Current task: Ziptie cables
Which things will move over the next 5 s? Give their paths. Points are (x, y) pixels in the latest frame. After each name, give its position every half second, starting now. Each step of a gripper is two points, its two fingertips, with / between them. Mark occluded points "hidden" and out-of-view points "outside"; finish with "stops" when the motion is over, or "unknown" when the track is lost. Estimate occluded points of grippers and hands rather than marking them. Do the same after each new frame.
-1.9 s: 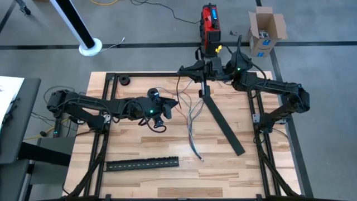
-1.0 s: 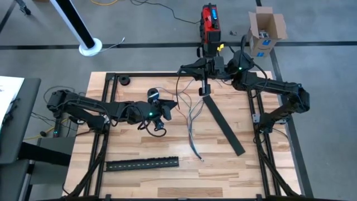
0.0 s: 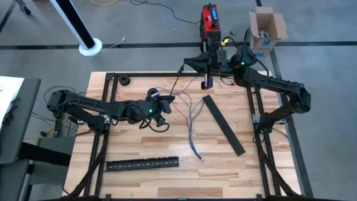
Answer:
black zip tie: (177, 80) (177, 80) (176, 83) (177, 84) (177, 86) (177, 88) (175, 86) (173, 77) (176, 75) (176, 78) (173, 78)
left gripper: (175, 98)/(175, 97) (167, 93)/(167, 92) (170, 95)/(170, 94) (173, 99)/(172, 97) (175, 101)/(174, 100) (176, 101)/(175, 100) (177, 97)/(177, 96) (178, 90)/(177, 89) (179, 89)/(179, 88) (180, 94)/(179, 92) (179, 90)/(178, 88)
right gripper: (184, 59)/(184, 61) (183, 59)/(183, 61) (182, 63)/(182, 64) (182, 63)/(182, 65) (182, 64)/(182, 66) (181, 70)/(181, 72) (182, 68)/(182, 70) (185, 55)/(185, 56) stops

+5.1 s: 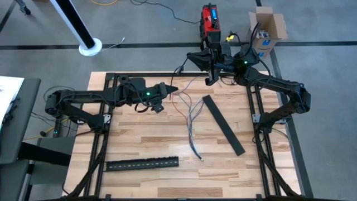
black zip tie: (173, 78) (171, 70) (171, 73) (165, 85) (159, 97) (153, 109) (156, 116) (158, 123) stops
left gripper: (178, 89)/(178, 88) (172, 80)/(172, 79) (171, 83)/(170, 82) (158, 83)/(158, 82) (146, 83)/(145, 81) (133, 83)/(133, 81) (131, 94)/(130, 93) (128, 106)/(127, 105) (124, 113)/(123, 111) (122, 116)/(121, 113) (120, 116)/(119, 114)
right gripper: (186, 54)/(186, 55) (186, 54)/(186, 55) (186, 53)/(186, 55) (185, 56)/(185, 58) (183, 58)/(183, 60) (182, 61)/(182, 63) (174, 82)/(174, 86) (166, 103)/(166, 109) (170, 108)/(170, 115) (168, 112)/(169, 119) (165, 116)/(166, 121)

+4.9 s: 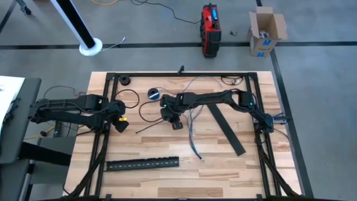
black zip tie: (158, 123) (158, 123) (161, 116) (140, 135) (131, 143) (135, 143) (135, 143) (135, 143) (134, 143) (140, 140) (153, 130)
right gripper: (165, 116)/(167, 121) (164, 118)/(165, 121) (162, 114)/(163, 117) (156, 129)/(158, 132) (154, 136)/(156, 140) (155, 136)/(162, 139) (157, 136)/(158, 143) (155, 137)/(156, 141) (156, 140)/(157, 142) (160, 134)/(161, 137) (166, 123)/(168, 125)

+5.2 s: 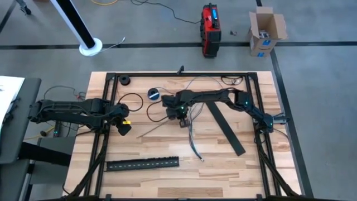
black zip tie: (158, 126) (157, 123) (160, 122) (160, 122) (161, 124) (163, 126) (163, 126) (163, 126) (165, 127) (167, 130) (167, 130)
left gripper: (124, 119)/(123, 117) (127, 118)/(126, 116) (132, 123)/(131, 121) (136, 124)/(135, 123) (142, 129)/(141, 128) (148, 134)/(147, 132) (148, 130)/(146, 125) (147, 136)/(145, 132) (149, 139)/(147, 135) (155, 142)/(150, 136) (151, 129)/(149, 125)
right gripper: (169, 118)/(170, 120) (170, 116)/(172, 121) (172, 98)/(178, 104) (174, 101)/(176, 107) (177, 106)/(178, 111) (181, 111)/(185, 114) (188, 109)/(192, 113) (186, 114)/(190, 118) (186, 115)/(191, 118) (188, 113)/(193, 116) (190, 102)/(194, 105)

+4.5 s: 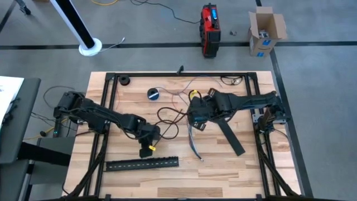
left gripper: (155, 142)/(150, 136) (151, 129)/(149, 125) (146, 118)/(146, 116) (144, 118)/(144, 117) (146, 119)/(146, 118) (147, 115)/(146, 113) (149, 118)/(149, 116) (151, 123)/(150, 121) (147, 128)/(146, 127) (151, 132)/(151, 131) (155, 128)/(154, 127)
right gripper: (188, 113)/(193, 116) (190, 102)/(194, 105) (193, 97)/(196, 100) (184, 108)/(188, 111) (181, 111)/(184, 115) (183, 106)/(187, 108) (183, 106)/(185, 109) (183, 105)/(184, 110) (193, 98)/(193, 103) (199, 95)/(200, 100) (189, 104)/(190, 109)

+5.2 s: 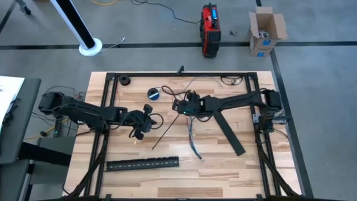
right gripper: (182, 109)/(183, 114) (180, 110)/(182, 115) (179, 111)/(181, 116) (178, 112)/(180, 116) (178, 112)/(180, 116) (177, 114)/(179, 117) (177, 114)/(179, 117) (176, 114)/(177, 116) (173, 114)/(175, 115) stops

